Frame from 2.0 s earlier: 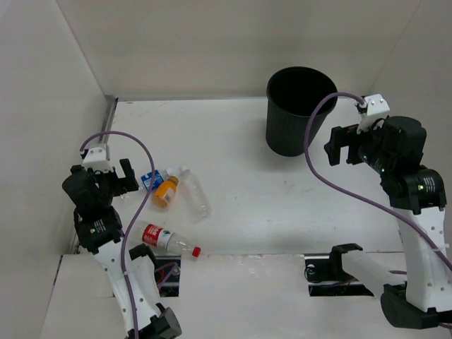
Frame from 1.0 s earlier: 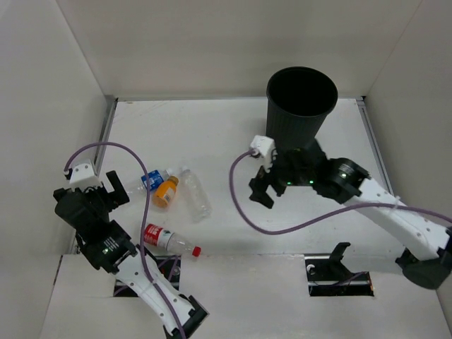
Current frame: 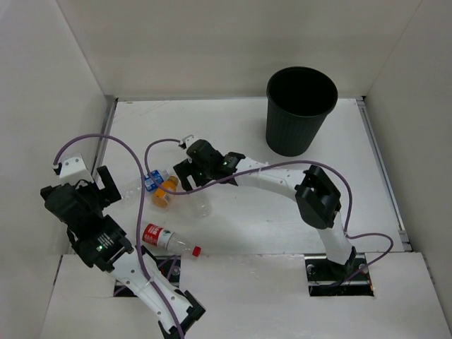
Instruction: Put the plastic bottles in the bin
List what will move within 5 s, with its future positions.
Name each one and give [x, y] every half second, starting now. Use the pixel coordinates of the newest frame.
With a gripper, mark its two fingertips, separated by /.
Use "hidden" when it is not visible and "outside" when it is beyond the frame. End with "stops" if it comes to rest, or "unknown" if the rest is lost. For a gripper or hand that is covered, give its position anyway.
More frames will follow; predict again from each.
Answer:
clear unlabeled plastic bottle: [196, 194] [199, 189] [214, 101] [270, 64] [292, 91] [302, 124] [302, 124] [302, 124] [302, 124] [302, 124] hidden
blue-label plastic bottle: [145, 184] [145, 184] [145, 184] [145, 184] [145, 184] [145, 184] [145, 184] [145, 184] [147, 187] [159, 163] [210, 119]
robot's left gripper: [73, 196]/[106, 183] [71, 193]/[105, 181] [71, 192]/[105, 180] [73, 191]/[107, 180] [77, 183]/[110, 175] [101, 168]/[129, 175] [145, 177]/[159, 195] [138, 175]/[150, 193] [142, 189]/[149, 201] [138, 153]/[145, 162] [215, 133]/[220, 140]
robot's right gripper: [183, 187]/[202, 174] [199, 197]/[205, 192] [196, 130]/[209, 122] [280, 62]/[299, 58] [283, 94]/[309, 88] [308, 73]/[342, 66] [360, 102]/[402, 95] [379, 109]/[424, 107] [383, 96]/[428, 93] [331, 109]/[362, 102] [265, 107]/[279, 101]

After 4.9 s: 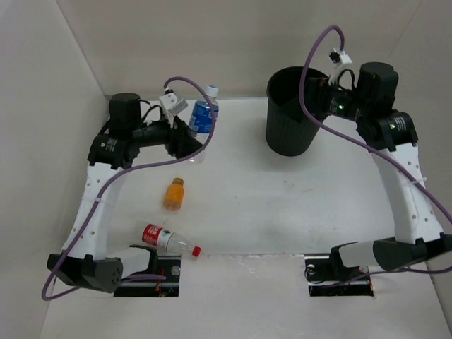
blue-label plastic bottle: [203, 125] [236, 99] [244, 94] [244, 95] [293, 64] [295, 97] [297, 114] stops
small orange bottle: [174, 194] [167, 193] [162, 191] [162, 191] [167, 193] [170, 194] [169, 194] [167, 194] [173, 189] hidden [174, 180]
robot's left gripper: [199, 137]/[204, 146] [242, 111]/[246, 116] [245, 109]/[249, 114] [250, 114]/[254, 121] [163, 115]/[180, 117] [156, 146]/[179, 156] [159, 181]/[180, 195] [155, 201]/[174, 213] [154, 191]/[174, 202] [166, 178]/[175, 203] [167, 163]/[171, 187]
robot's right gripper: [278, 110]/[296, 105] [245, 111]/[253, 97] [241, 101]/[253, 86] [230, 94]/[235, 89] [283, 55]/[301, 49] [297, 63]/[325, 56] [347, 39]/[391, 33] [358, 47]/[404, 40] [361, 46]/[408, 36] [344, 50]/[387, 41] [360, 50]/[406, 41]

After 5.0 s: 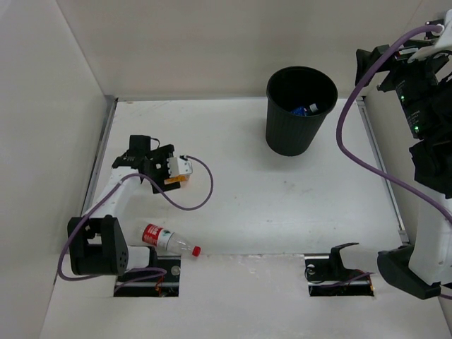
small orange bottle: [174, 180] [172, 181] [178, 179] [199, 121] [250, 88] [262, 91] [276, 74] [289, 92] [294, 108] [289, 108] [287, 108]
robot's left gripper: [168, 162]/[172, 185] [179, 168]/[181, 184] [184, 168]/[188, 178] [191, 110]/[199, 112] [246, 72]/[248, 74] [257, 82]/[258, 83] [215, 75]/[223, 77] [120, 125]/[145, 130] [181, 164]/[190, 190] [198, 218]/[188, 245] [189, 160]/[201, 186]
robot's right gripper: [361, 50]/[407, 41] [364, 49]/[410, 42] [331, 59]/[368, 51] [266, 107]/[280, 99] [253, 103]/[254, 96] [253, 94]/[254, 88] [262, 76]/[269, 70] [317, 71]/[340, 71] [317, 72]/[347, 69] [350, 80]/[386, 74] [301, 138]/[326, 124]

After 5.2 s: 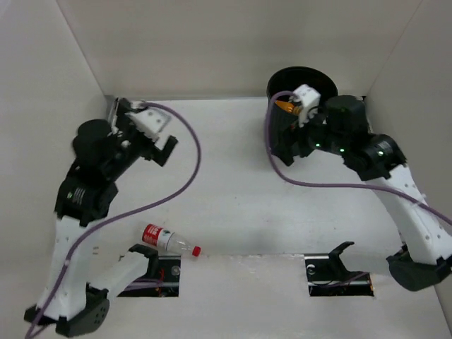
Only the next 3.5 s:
red-label bottle with red cap: [167, 239] [167, 239] [167, 239] [162, 223] [187, 137] [267, 48] [302, 78] [313, 98]
robot's left gripper: [149, 116]/[177, 139] [52, 105]/[101, 107] [42, 99]/[90, 98] [49, 95]/[97, 97] [60, 102]/[105, 105] [73, 113]/[114, 115] [80, 112]/[120, 116] [82, 115]/[121, 119]
robot's right gripper: [271, 151]/[292, 133] [194, 220]/[206, 198] [170, 255]/[180, 231] [167, 248]/[170, 239] [185, 123]/[194, 114] [268, 59]/[283, 53] [300, 82]/[323, 76] [299, 86]/[327, 79]

